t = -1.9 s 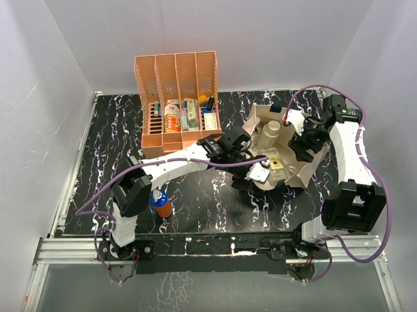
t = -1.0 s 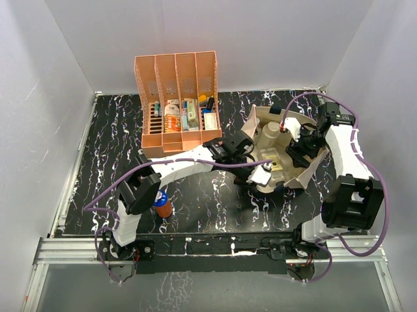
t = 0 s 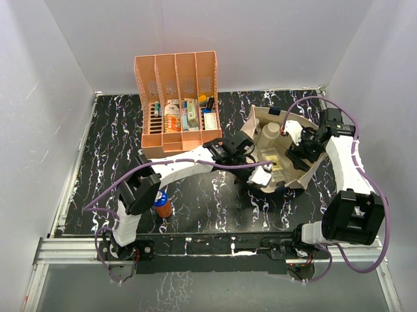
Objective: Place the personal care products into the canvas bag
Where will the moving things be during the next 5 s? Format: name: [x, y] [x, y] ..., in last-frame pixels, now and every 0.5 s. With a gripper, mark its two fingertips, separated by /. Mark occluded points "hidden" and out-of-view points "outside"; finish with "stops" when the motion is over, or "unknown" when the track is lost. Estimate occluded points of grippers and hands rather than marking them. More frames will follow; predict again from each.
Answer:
robot's left gripper: [260, 189]/[260, 190] [261, 189]/[260, 189] [261, 189]/[260, 189] [261, 188]/[260, 189] [261, 188]/[261, 189] [265, 185]/[265, 185] stops
robot's right gripper: [296, 167]/[305, 151] [296, 165]/[304, 150] [295, 168]/[305, 149] [293, 164]/[303, 146] [293, 164]/[304, 146] [294, 164]/[304, 146] [292, 164]/[303, 145] [290, 157]/[303, 139] [280, 156]/[293, 137] [268, 164]/[285, 151] [266, 165]/[285, 155]

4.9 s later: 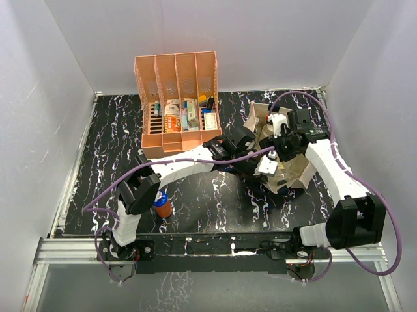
clear bottle with yellow label: [278, 168] [278, 168] [278, 168] [278, 168] [278, 168] [279, 167] [280, 166] [281, 165] [282, 164] [283, 163] [282, 160]
robot's right gripper: [265, 165]/[285, 155] [268, 166]/[289, 158] [269, 170]/[290, 163] [268, 175]/[289, 167] [269, 181]/[289, 172] [271, 178]/[287, 171] [272, 173]/[288, 167] [273, 166]/[290, 159] [275, 164]/[293, 157] [276, 159]/[294, 151] [274, 155]/[291, 147]

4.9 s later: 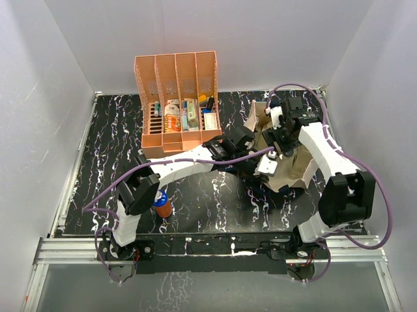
clear bottle with yellow label: [282, 161] [282, 158] [282, 156] [282, 155] [282, 154] [282, 153] [282, 152] stops
robot's right gripper: [274, 156]/[291, 148] [273, 152]/[289, 143] [277, 150]/[291, 138] [278, 152]/[290, 139] [278, 151]/[289, 138] [276, 149]/[288, 136] [274, 149]/[288, 134] [274, 144]/[290, 128] [274, 136]/[292, 119] [285, 139]/[304, 121] [298, 151]/[314, 131]

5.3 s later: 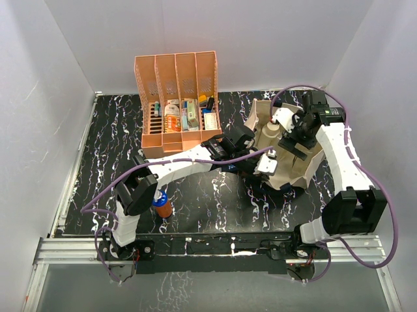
robot's right gripper: [299, 156]/[311, 135] [301, 161]/[311, 140] [302, 158]/[310, 143] [300, 157]/[311, 146] [300, 158]/[313, 148] [301, 161]/[317, 145] [293, 153]/[312, 137] [291, 151]/[310, 135] [291, 150]/[309, 134] [289, 152]/[304, 135] [292, 153]/[305, 139]

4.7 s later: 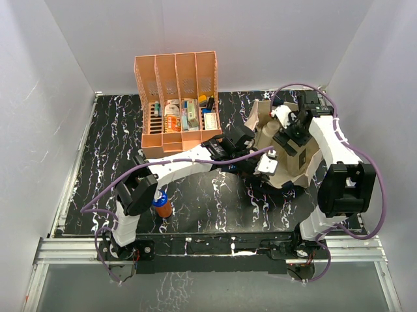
robot's left gripper: [269, 181]/[269, 182] [269, 181]/[269, 182] [269, 181]/[269, 182] [269, 182]/[269, 182] [269, 181]/[269, 182] [270, 182]/[269, 182] [270, 182]/[269, 182] [270, 181]/[270, 182] [270, 181]/[270, 182] [272, 180]/[271, 181] [275, 175]/[274, 181]
robot's right gripper: [290, 154]/[304, 137] [292, 153]/[305, 140] [293, 154]/[306, 141] [293, 152]/[307, 139] [293, 154]/[308, 142] [292, 152]/[306, 140] [294, 154]/[307, 141] [295, 157]/[309, 141] [295, 155]/[312, 138] [295, 146]/[313, 128] [293, 138]/[312, 123]

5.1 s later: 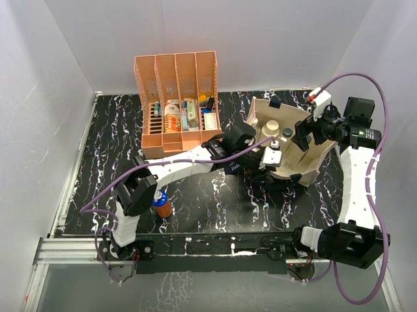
orange bottle with blue cap: [162, 204] [162, 204] [162, 204] [162, 204] [162, 204] [162, 204] [158, 205] [158, 205] [166, 199] [201, 187] [223, 187]
robot's left gripper: [276, 172]/[274, 182] [275, 150]/[274, 173] [221, 130]/[226, 156] [163, 160]/[173, 179] [155, 178]/[164, 197] [155, 182]/[163, 198] [152, 188]/[158, 200] [154, 194]/[156, 201] [163, 185]/[164, 190] [207, 171]/[207, 177] [228, 175]/[228, 181]
robot's right gripper: [292, 138]/[312, 123] [291, 135]/[312, 121] [283, 131]/[304, 118] [273, 134]/[293, 120] [270, 132]/[290, 118] [269, 132]/[288, 118] [266, 134]/[285, 120] [266, 134]/[285, 120] [267, 134]/[286, 120] [269, 135]/[289, 122] [271, 140]/[292, 126]

